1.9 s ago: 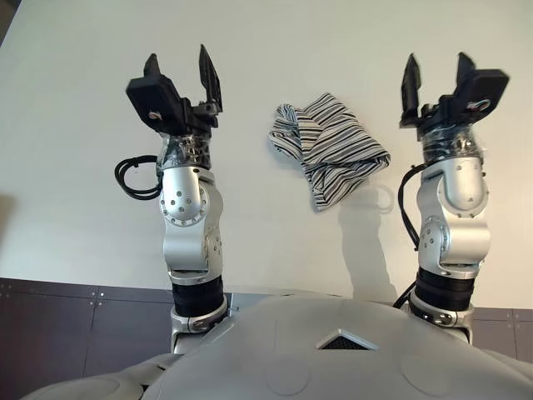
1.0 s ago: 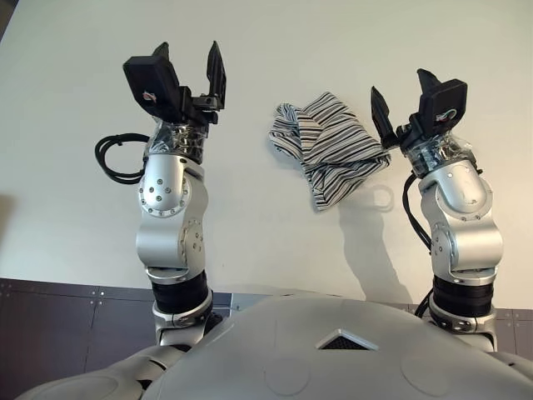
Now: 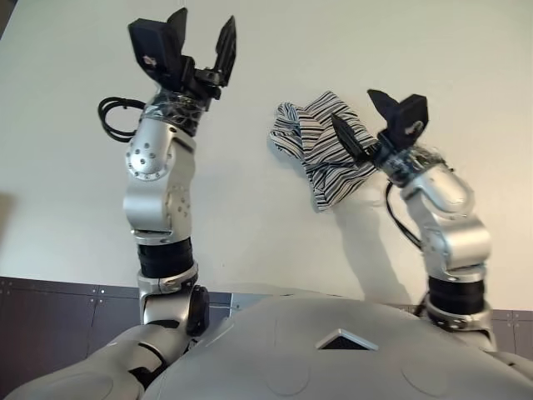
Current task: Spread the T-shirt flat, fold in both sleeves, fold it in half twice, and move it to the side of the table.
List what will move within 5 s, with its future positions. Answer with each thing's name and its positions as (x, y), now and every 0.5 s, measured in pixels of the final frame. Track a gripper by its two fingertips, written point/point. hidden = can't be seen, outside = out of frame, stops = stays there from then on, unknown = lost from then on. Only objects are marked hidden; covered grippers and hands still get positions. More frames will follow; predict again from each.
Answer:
striped T-shirt: (331, 148) (331, 148) (331, 148) (330, 147) (353, 132) (376, 117) (378, 117) (371, 127) (360, 142) (368, 152) (360, 147)
left gripper: (185, 7)/(233, 15) (202, 62)/(243, 68) (213, 90)/(252, 93) (217, 89)/(254, 92) (214, 88)/(252, 90) (211, 88)/(249, 89) (196, 68)/(237, 70) (208, 86)/(243, 99) (224, 101)/(253, 134) (227, 131)/(254, 161) (255, 144)/(278, 175)
right gripper: (331, 113)/(367, 90) (345, 156)/(365, 121) (329, 166)/(339, 148) (326, 157)/(333, 132) (374, 134)/(380, 120) (422, 112)/(426, 108) (369, 143)/(371, 140) (344, 174)/(345, 170) (321, 168)/(322, 164) (349, 175)/(349, 172) (335, 151)/(336, 147)

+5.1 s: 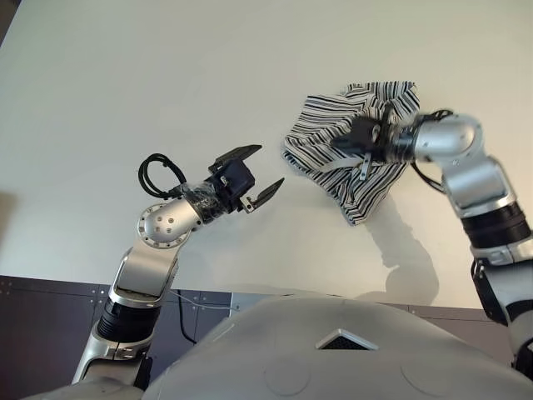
striped T-shirt: (358, 145) (351, 140) (345, 136) (343, 135) (342, 139) (337, 150) (334, 155) (333, 154) (326, 150) (316, 143) (305, 137)
left gripper: (261, 146)/(284, 177) (270, 112)/(291, 145) (264, 112)/(281, 144) (265, 112)/(278, 144) (272, 126)/(283, 157) (270, 160)/(285, 191) (246, 138)/(267, 167) (262, 146)/(276, 174) (265, 151)/(277, 179) (251, 143)/(266, 170) (237, 135)/(255, 162)
right gripper: (330, 144)/(331, 140) (321, 107)/(323, 104) (308, 110)/(309, 106) (306, 109)/(308, 105) (325, 119)/(326, 115) (365, 153)/(365, 149) (356, 182)/(356, 178) (346, 196)/(346, 192) (341, 197)/(341, 193) (333, 191)/(334, 187) (326, 185)/(326, 180)

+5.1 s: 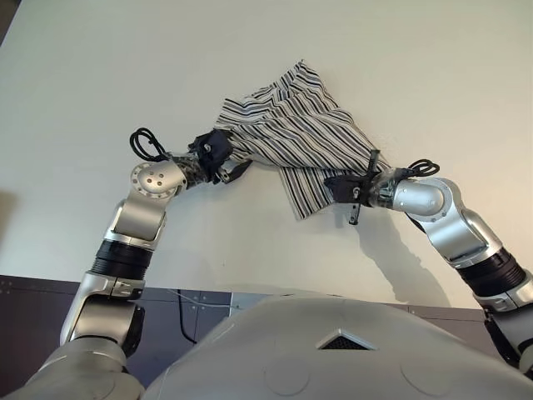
striped T-shirt: (303, 136) (304, 127) (308, 124) (310, 123) (311, 123) (311, 123) (307, 109) (302, 92) (306, 99) (269, 125) (257, 139)
left gripper: (234, 133)/(252, 160) (239, 130)/(247, 156) (235, 137)/(237, 153) (235, 139)/(236, 149) (238, 142)/(238, 151) (242, 146)/(241, 152) (217, 93)/(218, 97) (185, 27)/(188, 28) (216, 3)/(220, 7) (220, 37)/(224, 39) (230, 40)/(233, 45)
right gripper: (324, 183)/(325, 179) (342, 163)/(342, 158) (351, 153)/(351, 149) (354, 150)/(354, 146) (355, 149)/(355, 145) (356, 148)/(357, 144) (374, 135)/(375, 131) (396, 119)/(398, 115) (426, 96)/(430, 91) (364, 131)/(367, 127) (305, 152)/(306, 147)

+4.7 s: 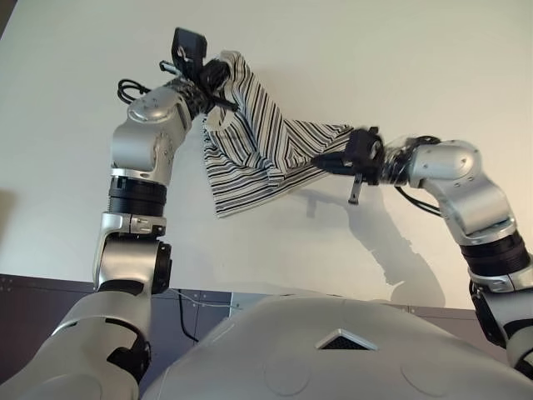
striped T-shirt: (257, 145) (257, 135) (277, 122) (282, 119) (283, 118) (284, 117) (284, 117) (283, 116) (283, 115) stops
left gripper: (225, 61)/(228, 65) (233, 27)/(236, 31) (214, 67)/(217, 71) (217, 73)/(220, 77) (225, 69)/(228, 74) (231, 68)/(233, 72) (233, 69)/(235, 73) (234, 67)/(237, 71) (231, 60)/(234, 64) (230, 52)/(233, 57) (229, 45)/(233, 49)
right gripper: (311, 162)/(311, 158) (301, 146)/(303, 139) (312, 140)/(316, 132) (307, 139)/(311, 126) (299, 140)/(303, 121) (293, 139)/(297, 115) (290, 132)/(291, 114) (289, 125)/(290, 115) (296, 128)/(299, 111) (301, 127)/(304, 105) (306, 125)/(310, 100)

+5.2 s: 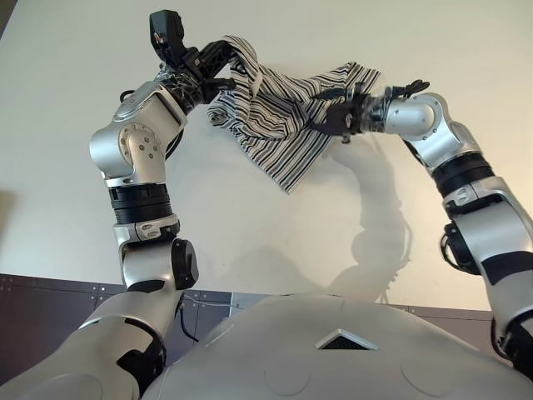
striped T-shirt: (285, 112) (285, 113) (285, 109) (285, 86) (287, 76) (291, 81) (294, 84) (322, 101) (344, 114) stops
left gripper: (229, 42)/(232, 46) (233, 47)/(236, 51) (231, 44)/(234, 48) (208, 13)/(211, 14) (214, 0)/(217, 0) (229, 16)/(232, 19) (226, 23)/(229, 27) (219, 60)/(223, 65) (231, 77)/(234, 82) (250, 63)/(254, 67) (245, 69)/(248, 73)
right gripper: (308, 125)/(312, 97) (306, 127)/(307, 104) (313, 120)/(314, 101) (357, 81)/(372, 61) (373, 86)/(391, 66) (368, 81)/(385, 65) (354, 98)/(370, 78) (384, 108)/(398, 91) (373, 129)/(383, 111) (346, 143)/(352, 118) (380, 127)/(391, 101)

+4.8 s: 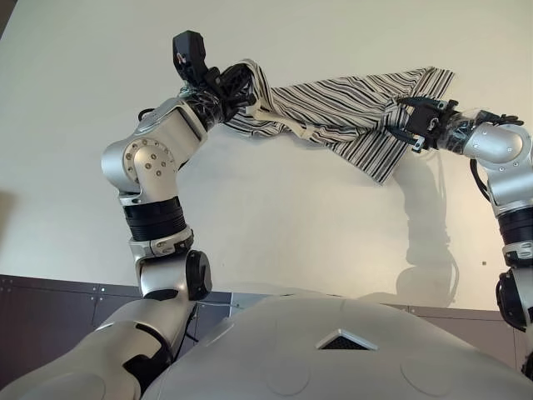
striped T-shirt: (345, 114) (346, 109) (346, 104) (346, 102) (354, 97) (360, 93) stops
left gripper: (246, 66)/(249, 70) (244, 73)/(247, 77) (243, 79)/(246, 84) (241, 81)/(244, 85) (242, 80)/(245, 84) (243, 82)/(247, 87) (243, 84)/(247, 88) (247, 83)/(250, 87) (247, 82)/(251, 86) (250, 82)/(253, 86) (252, 83)/(255, 87)
right gripper: (386, 127)/(396, 101) (371, 127)/(382, 102) (357, 127)/(368, 104) (367, 117)/(376, 104) (380, 74)/(385, 67) (377, 81)/(386, 63) (366, 95)/(376, 65) (355, 96)/(366, 68) (351, 103)/(362, 79) (362, 92)/(376, 60) (355, 96)/(366, 77)

